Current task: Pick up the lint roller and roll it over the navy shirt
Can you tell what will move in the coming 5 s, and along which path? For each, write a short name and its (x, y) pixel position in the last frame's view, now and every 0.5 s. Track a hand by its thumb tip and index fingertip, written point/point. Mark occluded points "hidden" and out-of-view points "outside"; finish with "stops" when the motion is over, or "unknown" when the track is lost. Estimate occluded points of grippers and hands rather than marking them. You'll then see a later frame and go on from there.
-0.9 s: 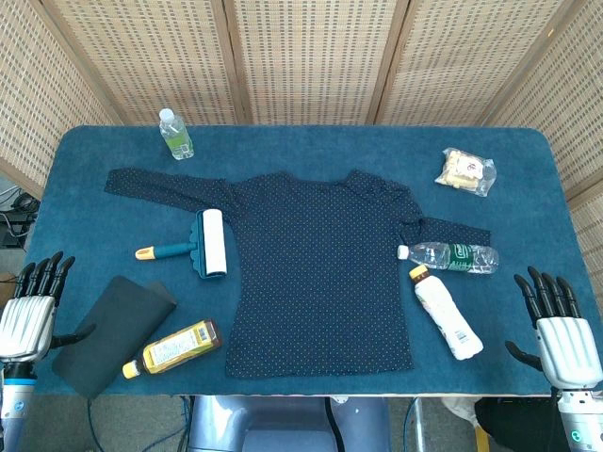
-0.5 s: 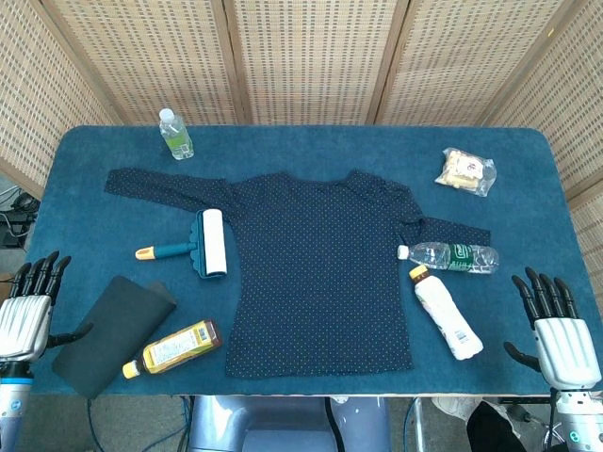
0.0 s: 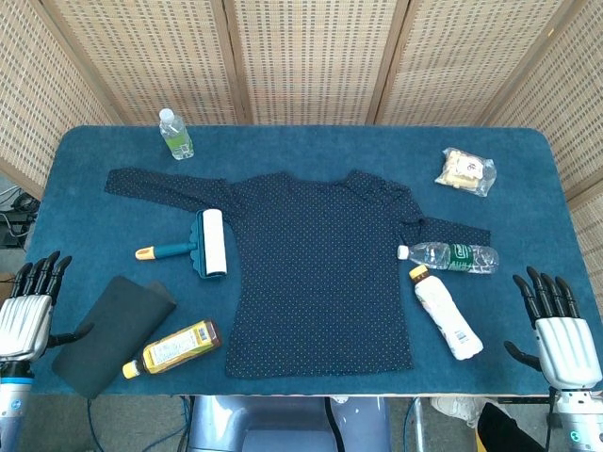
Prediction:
teal lint roller: (195, 246) (195, 246) (195, 246) (195, 246) (195, 246) (195, 246) (195, 246) (195, 246) (194, 241) (210, 242) (223, 240)
left robot hand: (93, 324)/(71, 256) (97, 322)/(75, 254) (117, 284)/(111, 245) (138, 251)/(136, 229) (158, 253)/(156, 233) (168, 259)/(168, 236) (173, 262)/(171, 244) (173, 260)/(171, 248) (171, 253)/(168, 242) (182, 248)/(186, 236) (194, 247)/(202, 233)
right robot hand: (504, 342)/(514, 276) (507, 341)/(517, 275) (509, 340)/(520, 273) (513, 337)/(525, 272) (518, 334)/(532, 268) (519, 332)/(535, 267) (521, 331)/(539, 266) (522, 331)/(541, 266) (524, 331)/(544, 265) (528, 329)/(550, 263) (530, 329)/(555, 263)

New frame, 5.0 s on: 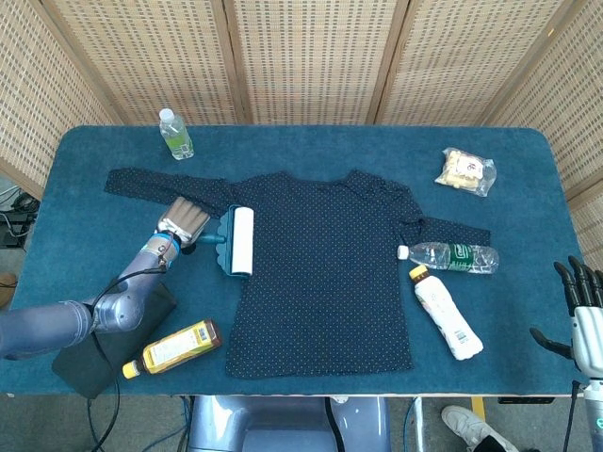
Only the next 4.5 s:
teal lint roller: (223, 240) (243, 249) (281, 251) (285, 256) (242, 254) (250, 254) (299, 264) (291, 266) (235, 254) (213, 242)
left robot hand: (194, 247)/(202, 233) (224, 250)/(233, 239) (265, 254)/(273, 243) (270, 260)/(279, 248) (226, 259)/(235, 247) (234, 259)/(243, 247) (284, 267)/(293, 257) (276, 270)/(285, 259) (218, 258)/(226, 245) (182, 254)/(187, 239)
right robot hand: (530, 329)/(555, 263) (533, 328)/(560, 262) (534, 328)/(562, 261) (531, 328)/(559, 262) (525, 331)/(549, 265) (525, 331)/(550, 265) (529, 330)/(556, 264) (529, 329)/(554, 263) (522, 331)/(546, 265) (514, 336)/(533, 268)

